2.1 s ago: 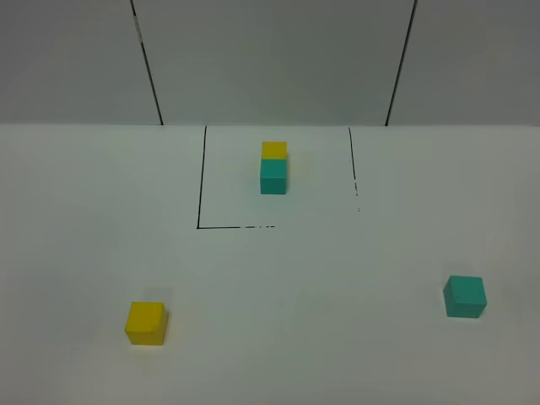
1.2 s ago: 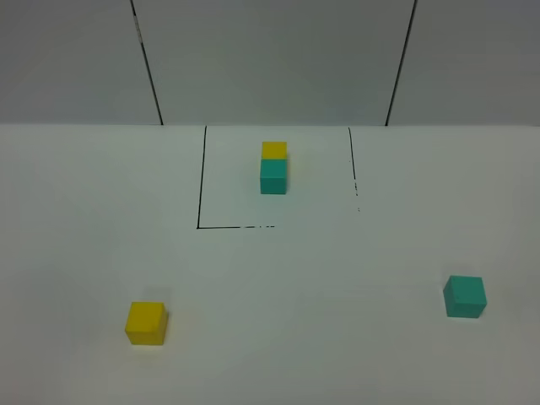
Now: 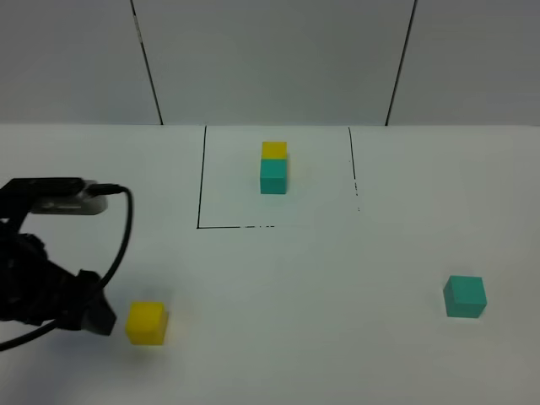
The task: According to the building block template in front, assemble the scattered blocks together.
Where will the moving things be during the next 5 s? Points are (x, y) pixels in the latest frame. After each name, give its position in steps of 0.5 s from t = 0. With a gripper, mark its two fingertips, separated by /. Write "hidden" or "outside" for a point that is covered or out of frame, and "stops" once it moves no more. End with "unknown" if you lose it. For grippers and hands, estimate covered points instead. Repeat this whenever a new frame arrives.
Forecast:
yellow cube: (147, 323) (147, 323) (147, 323) (147, 323) (147, 323) (146, 324) (145, 325) (145, 297) (183, 262) (229, 260) (258, 267)
left gripper: (61, 327)/(110, 332) (74, 317)/(146, 323) (93, 321)/(164, 325) (105, 323)/(173, 325) (115, 321)/(180, 322) (118, 331)/(175, 335) (126, 330)/(165, 335) (135, 294)/(158, 312) (175, 262)/(191, 285) (227, 260)/(227, 287) (259, 267)/(250, 297)

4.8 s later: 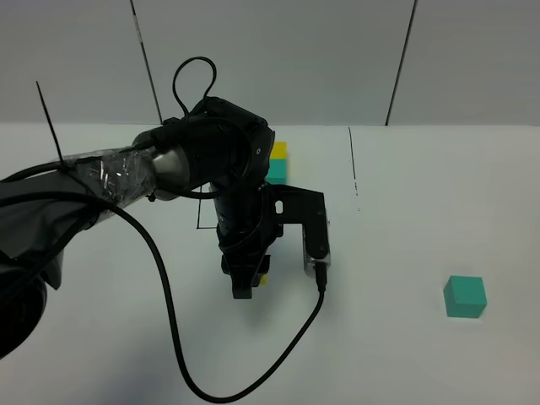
yellow cube: (249, 267) (272, 267) (274, 269) stops
left gripper: (249, 267)/(242, 297) (273, 268)/(261, 298) (275, 269)/(265, 300) (278, 271)/(269, 302) (278, 272)/(271, 303) (279, 260)/(270, 310) (272, 227)/(265, 273) (142, 136)/(175, 167) outside outside outside

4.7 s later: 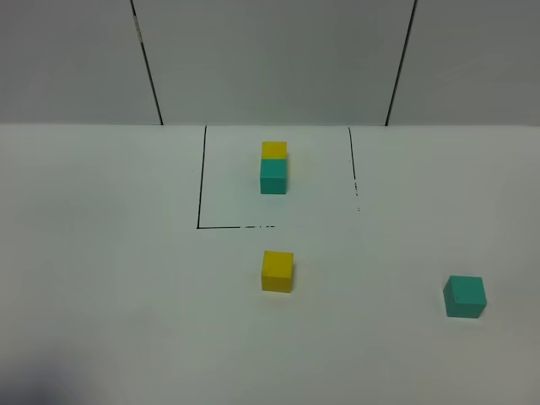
right gripper: outside outside outside outside outside outside outside (465, 332)/(511, 329) (450, 322)/(509, 319) (426, 306)/(504, 302) (420, 309)/(498, 308)

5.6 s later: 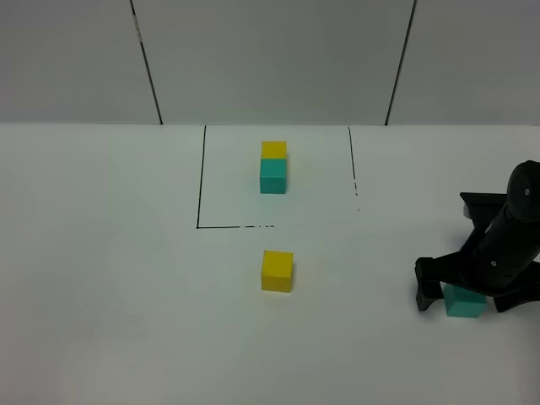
teal cube: (465, 296) (464, 296) (450, 271) (413, 275) (371, 285) (339, 273) (326, 271) (318, 278) (315, 276) (312, 275) (310, 274)
right gripper: (422, 311)/(499, 311) (440, 312)/(483, 312) (439, 288)/(463, 274) (409, 296)/(421, 273) (375, 310)/(374, 282) (345, 301)/(340, 271) (331, 299)/(328, 270) (322, 307)/(321, 277) (320, 305)/(318, 274) (318, 305)/(315, 274) (316, 305)/(313, 273)

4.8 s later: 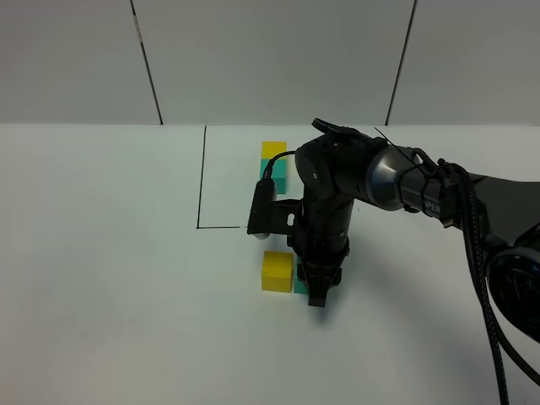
right gripper: (316, 305)/(314, 273) (316, 305)/(313, 273) (317, 305)/(312, 273) (314, 300)/(311, 265) (309, 289)/(313, 247) (330, 193)/(350, 178) (393, 143)/(420, 160) (427, 189)/(455, 212) (392, 204)/(421, 203) (320, 254)/(331, 219) (288, 283)/(294, 235)

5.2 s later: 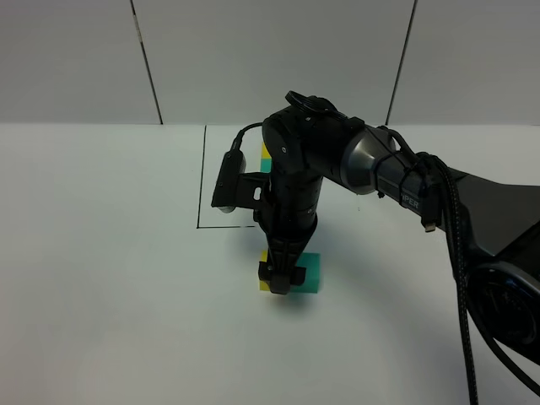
yellow cube: (274, 271) (274, 271) (274, 271) (274, 271) (271, 275) (272, 252) hidden hidden hidden hidden hidden
teal cube: (304, 273) (304, 273) (304, 273) (304, 273) (301, 280) (292, 268) (291, 266) (290, 264) (288, 269) (290, 276) (289, 277)
right gripper: (279, 293)/(286, 243) (281, 301)/(287, 251) (288, 311)/(292, 260) (289, 302)/(291, 270) (282, 302)/(290, 273) (270, 278)/(295, 254) (270, 272)/(300, 256) (270, 267)/(305, 259) (269, 271)/(304, 265) (267, 281)/(306, 275) (256, 283)/(309, 279)

